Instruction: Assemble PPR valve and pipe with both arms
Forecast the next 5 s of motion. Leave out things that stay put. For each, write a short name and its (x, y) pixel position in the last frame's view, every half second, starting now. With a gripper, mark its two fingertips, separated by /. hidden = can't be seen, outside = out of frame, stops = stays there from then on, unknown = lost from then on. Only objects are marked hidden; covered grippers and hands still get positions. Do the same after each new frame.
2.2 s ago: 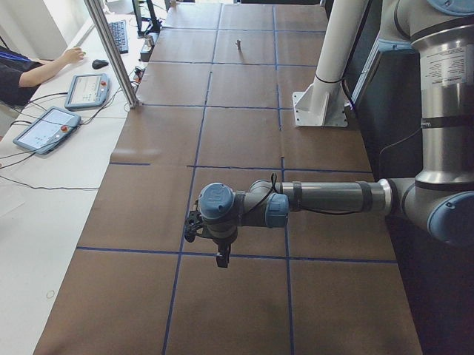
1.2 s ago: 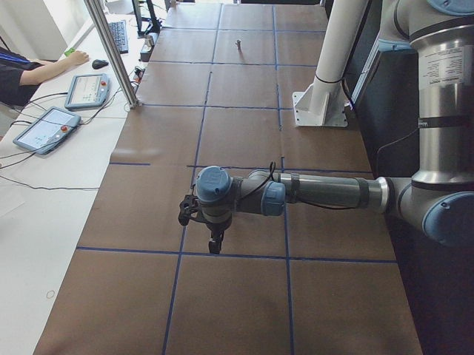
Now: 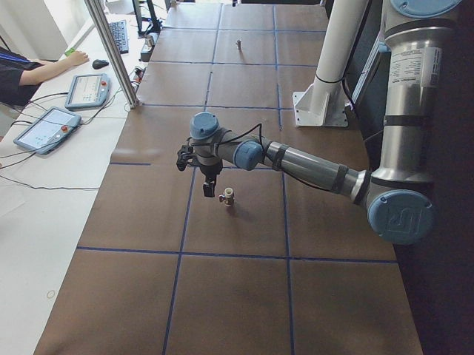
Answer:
white and brass PPR valve: (228, 197) (228, 197) (228, 197) (228, 197) (228, 197) (228, 197) (226, 190) (222, 173) (218, 155) (224, 116) (229, 104)
robot's left gripper: (212, 197)/(217, 176) (225, 201)/(227, 182) (228, 204)/(231, 186) (228, 204)/(231, 186) (229, 203)/(231, 189) (229, 203)/(232, 190) (229, 199)/(231, 190) (227, 182)/(228, 173) (221, 141)/(221, 133) (229, 107)/(227, 101) (234, 96)/(231, 90)

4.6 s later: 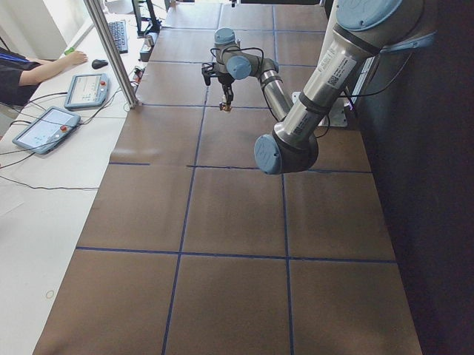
white and brass PPR valve: (226, 105) (230, 103) (234, 101) stops
robot's left gripper: (230, 102)/(228, 95) (236, 96)/(233, 91) (240, 101)/(237, 95) (240, 101)/(238, 96) (240, 101)/(238, 96) (241, 102)/(237, 95) (241, 101)/(237, 90) (239, 109)/(238, 97) (222, 139)/(228, 126) (208, 191)/(217, 174) (223, 247)/(230, 222)

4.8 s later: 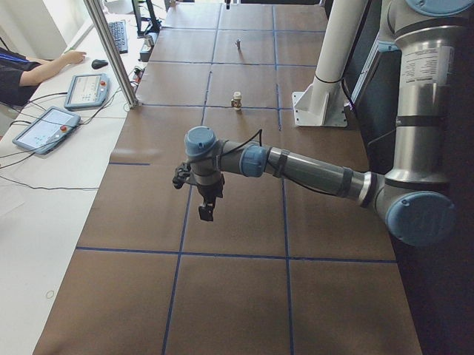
short metal pipe fitting: (238, 44) (238, 44) (238, 44) (238, 44) (238, 44) (238, 44) (238, 44) (237, 44) (236, 47) (235, 55) (235, 64)
robot's left gripper: (214, 228)/(223, 206) (230, 259)/(236, 232) (231, 260)/(237, 233) (231, 259)/(236, 232) (231, 260)/(236, 233) (231, 261)/(236, 233) (230, 260)/(235, 232) (229, 259)/(234, 232) (230, 260)/(234, 233) stops
robot's right gripper: (228, 10)/(226, 5) (228, 20)/(227, 14) (233, 34)/(233, 28) (239, 42)/(238, 35) (240, 44)/(239, 38) (240, 45)/(238, 39) (240, 44)/(239, 42) (240, 44)/(239, 42) (233, 45)/(232, 43) (226, 52)/(227, 50) (229, 61)/(230, 59)

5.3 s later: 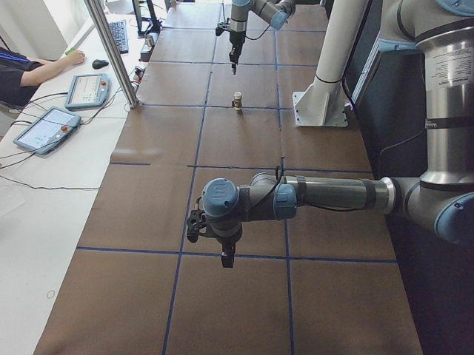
short metal pipe fitting: (234, 69) (235, 77) (236, 84) (237, 90) stops
robot's right gripper: (234, 69)/(236, 66) (238, 82)/(239, 79) (237, 88)/(239, 85) (238, 90)/(239, 86) (237, 89)/(239, 86) (237, 90)/(239, 87) (238, 90)/(240, 87) (240, 91)/(241, 88) (240, 92)/(242, 89) (238, 94)/(242, 86) (236, 94)/(242, 83)

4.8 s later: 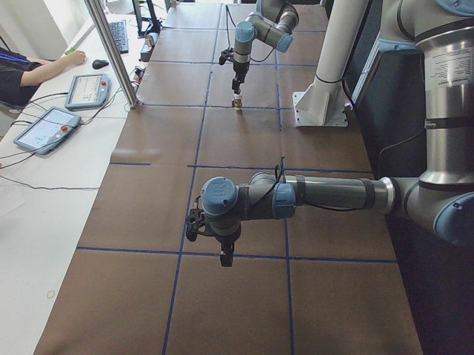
robot's left gripper: (230, 260)/(232, 233) (230, 260)/(232, 233) (229, 260)/(232, 232) (225, 257)/(228, 230) (223, 256)/(227, 229) (222, 255)/(226, 228) (221, 261)/(227, 234) (222, 266)/(228, 239) (228, 267)/(233, 241) stops
robot's right gripper: (237, 94)/(243, 84) (230, 87)/(235, 76) (214, 66)/(216, 56) (208, 35)/(206, 27) (218, 11)/(215, 4) outside outside stops

